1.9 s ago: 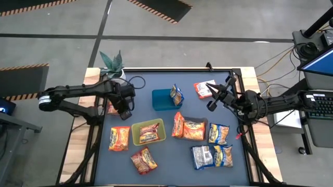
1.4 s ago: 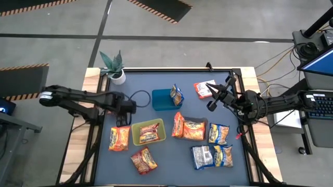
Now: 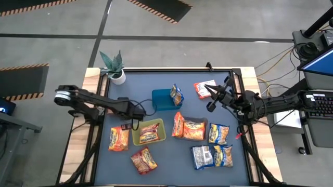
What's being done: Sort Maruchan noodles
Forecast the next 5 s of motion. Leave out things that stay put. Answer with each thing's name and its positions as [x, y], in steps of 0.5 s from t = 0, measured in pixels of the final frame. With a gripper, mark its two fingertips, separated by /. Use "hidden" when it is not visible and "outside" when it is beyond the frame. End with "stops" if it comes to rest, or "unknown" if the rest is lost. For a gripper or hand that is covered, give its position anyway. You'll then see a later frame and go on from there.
dark red Maruchan noodle packet: [118, 106] [118, 106] [118, 106] [118, 106] [118, 106] [118, 106] [118, 106] [121, 106] [125, 106] [130, 106] [131, 106]
green plastic container: [149, 132] [149, 132] [149, 132] [149, 132] [149, 132] [149, 132] [143, 135] [139, 138] stops
dark red Maruchan noodle packet: [149, 133] [149, 133] [149, 133] [149, 133] [149, 133] [149, 133] [140, 135] [135, 137] stops
robot's left gripper: [125, 115]/[125, 115] [133, 107]/[133, 107] [137, 106]/[137, 106] [132, 108]/[132, 108] [133, 108]/[134, 115] [126, 109]/[127, 115] [123, 110]/[123, 115] [123, 109]/[124, 113] [130, 105]/[130, 105] [134, 101]/[134, 101] [133, 103]/[133, 103]
robot's right gripper: [204, 85]/[204, 85] [197, 87]/[197, 87] [179, 91]/[179, 91] [172, 93]/[172, 93] [172, 93]/[172, 93] [173, 92]/[173, 92] [173, 92]/[173, 92] [173, 92]/[173, 92] [173, 92]/[173, 92] [166, 95]/[166, 95] [156, 86]/[156, 86]

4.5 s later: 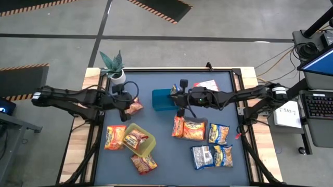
green plastic container: [139, 140] [139, 140] [139, 140] [139, 140] [144, 137] [146, 132] stops
dark red Maruchan noodle packet: [135, 139] [135, 139] [135, 139] [136, 139] [141, 136] [144, 132] stops
robot's left gripper: [134, 101]/[134, 101] [133, 103]/[133, 103] [138, 125]/[138, 125] [145, 135]/[145, 135] [152, 128]/[152, 128] [146, 126]/[146, 126] [143, 113]/[143, 113] [137, 102]/[137, 102] [136, 100]/[137, 106] [136, 103]/[137, 108] [132, 96]/[134, 101]
robot's right gripper: [166, 95]/[166, 95] [156, 86]/[156, 86] [161, 85]/[161, 85] [162, 88]/[162, 88] [163, 91]/[163, 91] [163, 92]/[163, 92] [163, 92]/[163, 92] [171, 97]/[171, 97] [177, 92]/[177, 92] [184, 90]/[184, 89] [184, 90]/[184, 90]

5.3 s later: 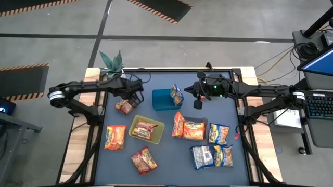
dark red Maruchan noodle packet: [126, 106] [126, 106] [126, 106] [126, 105] [125, 103] [126, 98] [137, 98] [145, 98] stops
robot's left gripper: [128, 94]/[132, 99] [130, 96]/[137, 101] [130, 100]/[137, 105] [128, 99]/[133, 104] [130, 100]/[132, 102] [132, 93]/[132, 93] [141, 89]/[141, 89] [141, 96]/[141, 96] [141, 103]/[141, 103] stops
robot's right gripper: [184, 90]/[184, 90] [184, 90]/[184, 90] [184, 90]/[184, 90] [184, 90]/[184, 90] [184, 90]/[184, 90] [184, 90]/[184, 90] [184, 90]/[184, 90] [183, 88]/[183, 88] [168, 81]/[168, 81] [153, 74]/[153, 74] [148, 81]/[148, 81]

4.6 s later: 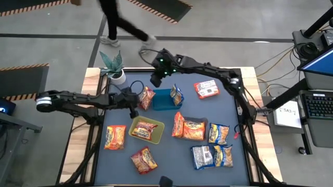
dark red Maruchan noodle packet: [146, 98] [146, 98] [146, 98] [146, 97] [146, 97] [146, 97] [146, 97] [145, 97] [143, 96] [145, 93] [148, 90]
robot's left gripper: [140, 102]/[140, 102] [141, 102]/[141, 102] [142, 104]/[142, 104] [144, 103]/[144, 103] [144, 102]/[144, 102] [144, 102]/[144, 102] [144, 102]/[144, 102] [144, 101]/[144, 101] [140, 98]/[140, 98] [137, 96]/[137, 96] [138, 95]/[138, 95]
robot's right gripper: [151, 75]/[151, 75] [147, 81]/[147, 81] [146, 85]/[149, 83] [145, 92]/[149, 86] [145, 92]/[148, 87] [144, 96]/[147, 91] [144, 95]/[145, 93] [144, 94]/[144, 93] [143, 90]/[143, 90] [141, 89]/[141, 89] [145, 87]/[145, 87]

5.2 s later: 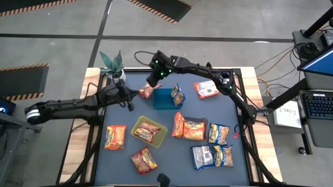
robot's left gripper: [139, 92]/[139, 92] [144, 93]/[144, 93] [143, 96]/[143, 96] [144, 97]/[144, 97] [144, 97]/[144, 97] [145, 96]/[145, 96] [146, 96]/[146, 96] [146, 96]/[146, 96] [145, 96]/[145, 96] [143, 94]/[143, 94] [141, 89]/[141, 89]
robot's right gripper: [150, 79]/[150, 79] [153, 77]/[153, 76] [152, 83]/[155, 81] [150, 85]/[155, 82] [146, 88]/[149, 86] [146, 89]/[148, 87] [144, 91]/[148, 88] [145, 90]/[147, 88] [145, 90]/[147, 89] [145, 90]/[146, 89] [145, 86]/[146, 85]

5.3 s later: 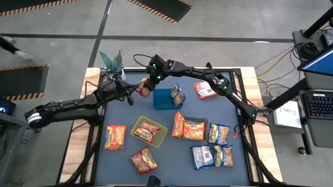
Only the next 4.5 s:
dark red Maruchan noodle packet: [145, 87] [145, 102] [149, 117] [153, 127] [153, 129] stops
robot's right gripper: [144, 85]/[145, 84] [146, 95]/[146, 93] [158, 124]/[156, 123] [162, 129]/[160, 128] [161, 133]/[158, 132] [161, 133]/[156, 130] [161, 132]/[156, 130] [167, 119]/[166, 117] [188, 99]/[188, 99] [212, 93]/[212, 93]

